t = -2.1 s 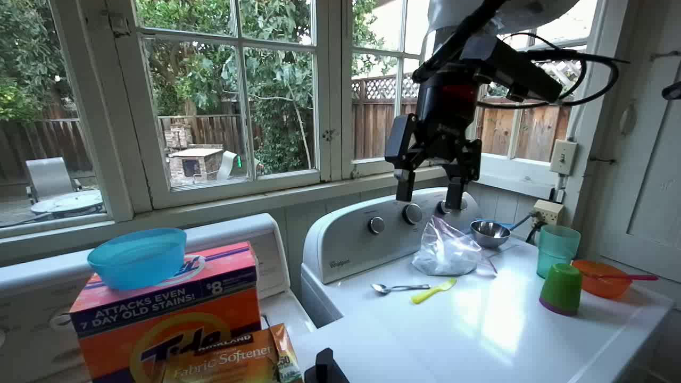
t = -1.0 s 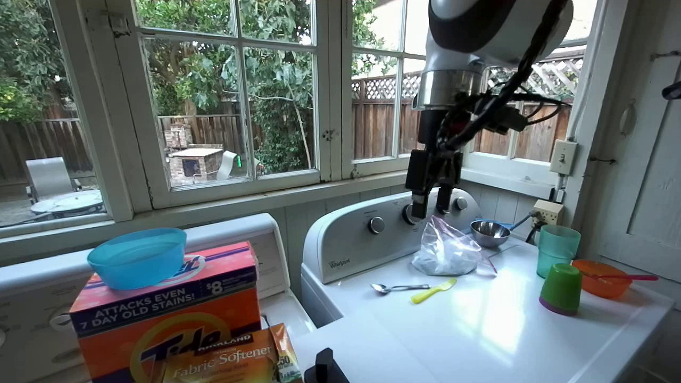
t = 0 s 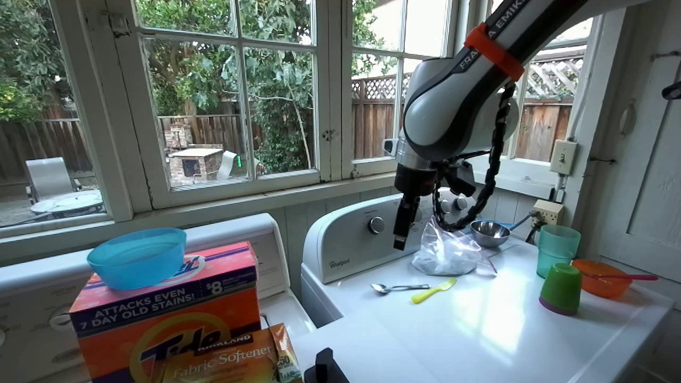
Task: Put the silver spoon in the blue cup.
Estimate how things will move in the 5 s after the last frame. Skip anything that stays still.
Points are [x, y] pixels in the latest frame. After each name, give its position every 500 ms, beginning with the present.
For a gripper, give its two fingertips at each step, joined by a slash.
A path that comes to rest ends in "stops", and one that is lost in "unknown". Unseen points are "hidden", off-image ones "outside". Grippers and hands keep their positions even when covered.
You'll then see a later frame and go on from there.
silver spoon: [399, 288] [399, 288] [399, 288] [399, 288] [399, 288] [399, 288] [399, 288] [399, 288] [403, 280] [412, 263] [420, 247]
gripper: [406, 228]/[399, 249] [402, 234]/[403, 256] [404, 247]/[414, 270] [397, 257]/[412, 281] [396, 262]/[411, 285] [391, 263]/[404, 287] [396, 271]/[408, 294] [395, 278]/[403, 292] [397, 279]/[404, 292] [402, 289]/[404, 291] [417, 258]/[419, 260]

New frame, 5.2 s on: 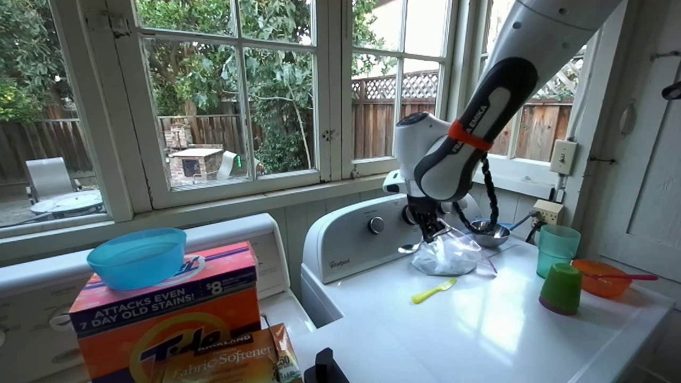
silver spoon: [424, 240] [457, 225] [476, 220] [487, 218] [507, 215] [529, 212] [552, 210] [556, 214] [558, 207] [559, 182] [560, 157]
gripper: [427, 240]/[429, 242] [470, 219]/[472, 221] [475, 219]/[476, 221] [495, 216]/[497, 218] [514, 212]/[516, 214] [529, 210]/[530, 212] [554, 207]/[555, 210] [558, 213]/[559, 215] [560, 217]/[561, 218] [562, 195]/[562, 197] [563, 156]/[564, 158]

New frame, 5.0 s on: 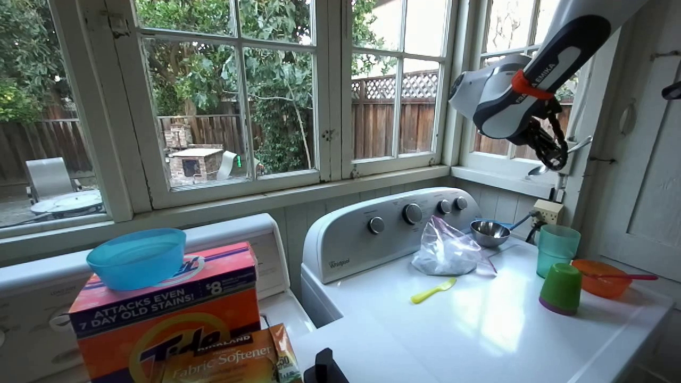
silver spoon: [560, 157] [568, 159] [576, 161] [583, 163] [584, 172] [579, 187] [579, 199] [580, 208] [576, 220] [570, 234] [566, 244]
gripper: [563, 156]/[564, 158] [576, 135]/[577, 137] [582, 141]/[583, 143] [586, 159]/[588, 160] [589, 170]/[591, 172] [581, 179]/[583, 181] [581, 198]/[583, 199] [585, 204]/[587, 205] [579, 216]/[581, 218] [572, 229]/[574, 230] [568, 225]/[575, 233]

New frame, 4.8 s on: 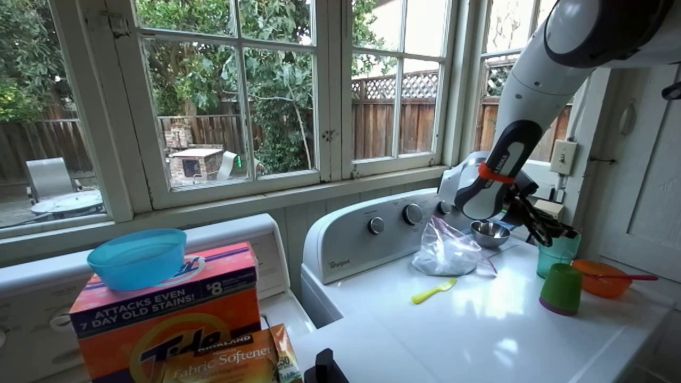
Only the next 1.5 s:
silver spoon: [567, 243] [564, 247] [560, 252] [557, 256]
gripper: [571, 230]/[574, 234] [563, 214]/[575, 227] [563, 202]/[575, 213] [551, 196]/[557, 197]

